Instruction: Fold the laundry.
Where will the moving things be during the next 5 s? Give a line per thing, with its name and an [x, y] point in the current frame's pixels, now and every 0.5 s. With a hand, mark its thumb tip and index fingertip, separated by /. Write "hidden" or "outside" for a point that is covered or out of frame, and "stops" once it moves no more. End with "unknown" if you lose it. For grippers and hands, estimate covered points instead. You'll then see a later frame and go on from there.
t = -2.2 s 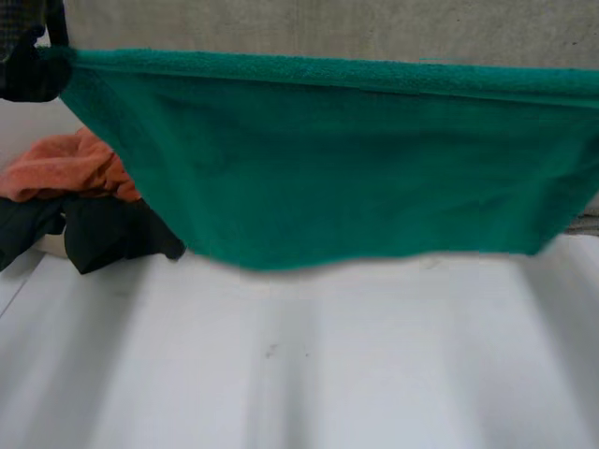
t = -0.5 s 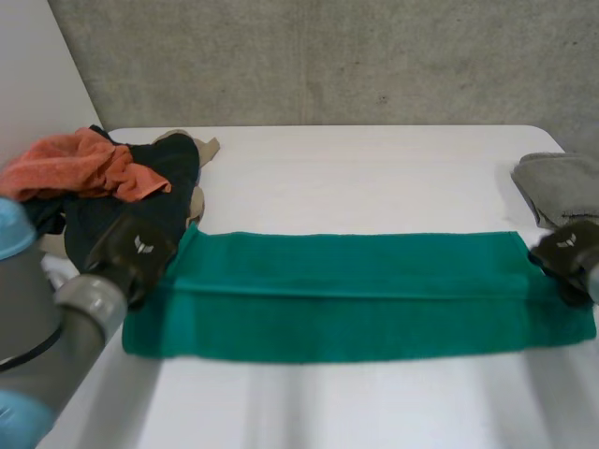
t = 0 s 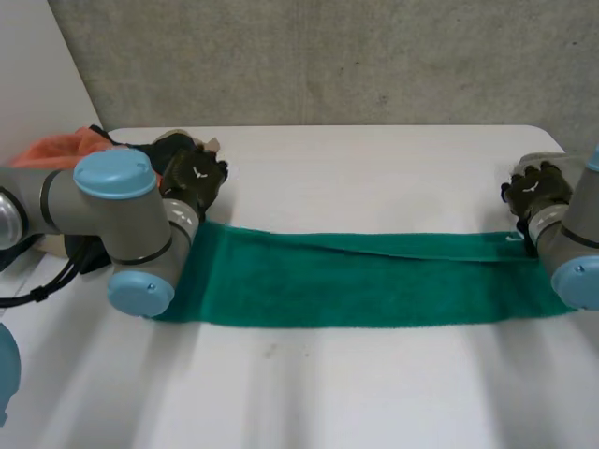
green towel: [360, 278] [360, 278] [360, 278] [363, 278] [379, 278] [404, 285] [353, 294] [351, 298] [340, 301] [326, 303] [320, 304]
left robot hand: [201, 217]/[226, 168] [194, 234]/[223, 152] [203, 264]/[234, 179] [200, 265]/[230, 178] [199, 267]/[230, 179] [195, 262]/[225, 170] [199, 269]/[230, 176] [205, 273]/[239, 178] [238, 304]/[264, 209] [278, 341]/[293, 247] [289, 318]/[309, 222]
right robot hand: [524, 236]/[504, 191] [558, 271]/[519, 197] [574, 306]/[549, 253] [591, 292]/[572, 250] [559, 276]/[535, 242] [464, 245]/[419, 193] [366, 302]/[301, 238] [416, 280]/[379, 238] [403, 298]/[373, 246] [374, 326]/[345, 255] [370, 323]/[336, 241]

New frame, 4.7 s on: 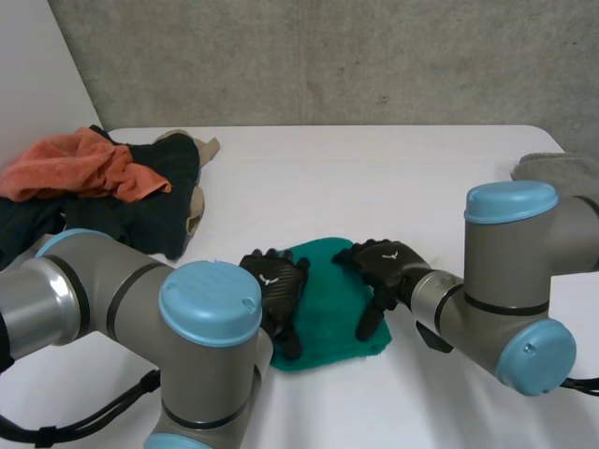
green towel: [320, 304] [320, 304] [310, 297] [300, 279] [357, 248] [462, 213] [566, 178] stops
orange towel: [80, 168] [80, 168] [80, 168] [80, 168] [80, 168] [80, 168] [80, 168] [80, 168] [80, 168] [115, 120] [320, 221]
left robot hand: [294, 355]/[305, 262] [285, 293]/[312, 195] [326, 257]/[383, 160] [329, 253]/[392, 158] [331, 239]/[393, 139] [341, 229]/[402, 123] [350, 219]/[411, 107] [219, 202]/[261, 109] [87, 186]/[111, 112] [105, 93]/[113, 52] [299, 196]/[316, 138]
right robot hand: [362, 337]/[334, 259] [374, 314]/[337, 228] [349, 357]/[306, 275] [338, 322]/[303, 259] outside outside outside outside [456, 254]/[417, 173] [464, 262]/[426, 181] [491, 250]/[465, 164]

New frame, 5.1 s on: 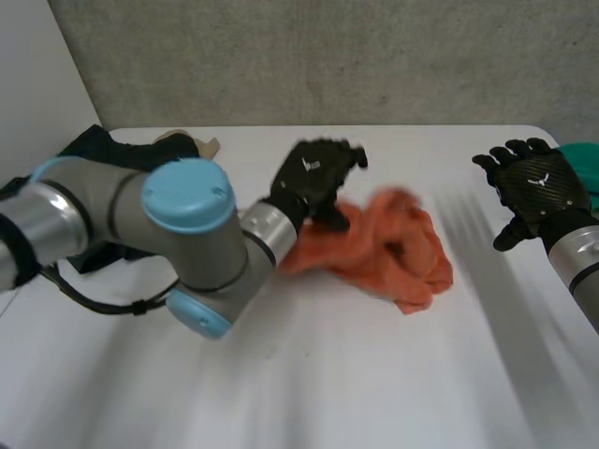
orange towel: [370, 249] [370, 256] [369, 260] [361, 263] [355, 260] [392, 206] [361, 155] [333, 106] [339, 134] [342, 204] [355, 250]
left robot hand: [344, 227]/[364, 164] [316, 275]/[337, 210] [295, 305]/[314, 239] [270, 311]/[287, 242] [245, 310]/[265, 234] [259, 272]/[272, 224] [190, 132]/[187, 104] [131, 21]/[127, 9] [152, 104]/[156, 90] [184, 243]/[194, 212] [160, 302]/[176, 267]
right robot hand: [497, 246]/[475, 159] [482, 260]/[451, 183] [463, 258]/[428, 190] [421, 233]/[395, 188] [384, 186]/[360, 166] [482, 80]/[463, 61] outside outside outside [512, 241]/[492, 207] [555, 291]/[534, 258]

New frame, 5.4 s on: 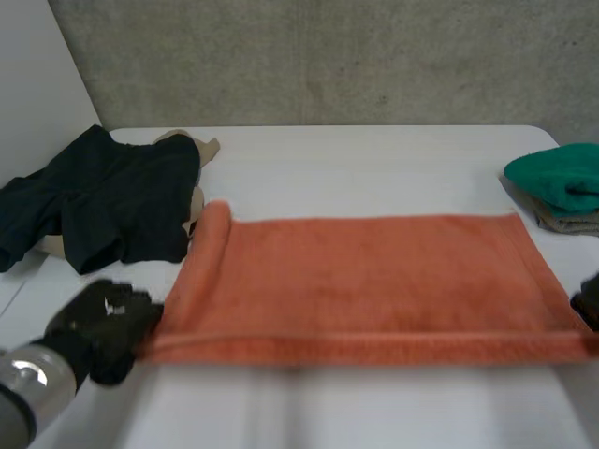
orange towel: [367, 292] [373, 195] [365, 49] [358, 260] [380, 301] [383, 286] [379, 288] [419, 292] [360, 271] [348, 299] [348, 299]
left robot hand: [139, 357]/[161, 318] [170, 140]/[183, 110] [134, 58]/[138, 26] [154, 295]/[175, 257] [168, 306]/[193, 267] [192, 255]/[218, 203] [203, 262]/[238, 186] [203, 257]/[238, 175] [194, 264]/[227, 174] [198, 262]/[231, 172] [208, 268]/[241, 177]
right robot hand: [594, 335]/[573, 302] [588, 126]/[570, 88] [590, 58]/[585, 23] [568, 261]/[552, 227] [580, 278]/[560, 247] [572, 270]/[549, 229] [581, 311]/[555, 253] outside [314, 276]/[286, 251] [363, 292]/[305, 213] [444, 279]/[410, 227]

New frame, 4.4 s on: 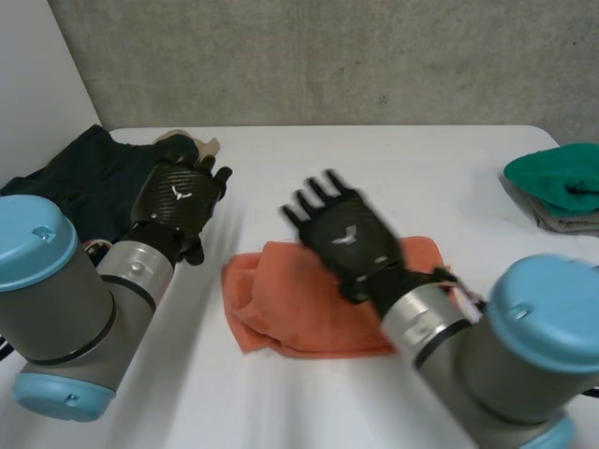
orange towel: [348, 299] [348, 299] [348, 299] [354, 299] [343, 303] [328, 308] [312, 312] [305, 303] [300, 290] [296, 277] [297, 276]
left robot hand: [196, 261]/[229, 171] [206, 267]/[239, 176] [206, 268]/[235, 173] [226, 265]/[255, 168] [241, 289]/[263, 194] [253, 320]/[266, 229] [265, 351]/[269, 263] [281, 328]/[299, 239] [298, 292]/[336, 201] [315, 255]/[373, 162] [318, 250]/[380, 154]
right robot hand: [346, 295]/[284, 210] [427, 281]/[389, 224] [426, 307]/[389, 231] [463, 308]/[441, 267] [439, 317]/[418, 274] [395, 329]/[371, 271] [351, 342]/[324, 269] [335, 337]/[305, 267] [325, 329]/[294, 265] [315, 320]/[283, 262] [322, 331]/[284, 266]

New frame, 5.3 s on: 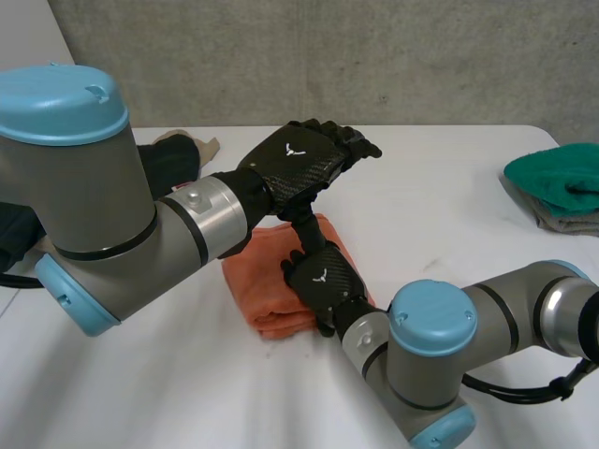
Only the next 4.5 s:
orange towel: [297, 276] [288, 262] [433, 213] [578, 165] stops
dark shorts: [101, 201] [101, 201] [101, 201] [101, 201] [101, 201] [101, 201] [101, 201] [101, 201] [102, 200] [134, 158]
left robot hand: [317, 250]/[379, 154] [312, 244]/[374, 151] [315, 229]/[379, 130] [319, 213]/[383, 109] [333, 214]/[402, 104] [178, 71]/[187, 0] [134, 178]/[152, 146] [277, 61]/[278, 32] [208, 142]/[217, 115] [182, 83]/[192, 72]
right robot hand: [324, 333]/[285, 266] [309, 292]/[281, 249] outside outside outside [530, 88]/[532, 5] [426, 277]/[380, 199] [460, 262]/[425, 179] [469, 265]/[438, 180] [471, 267]/[442, 183]

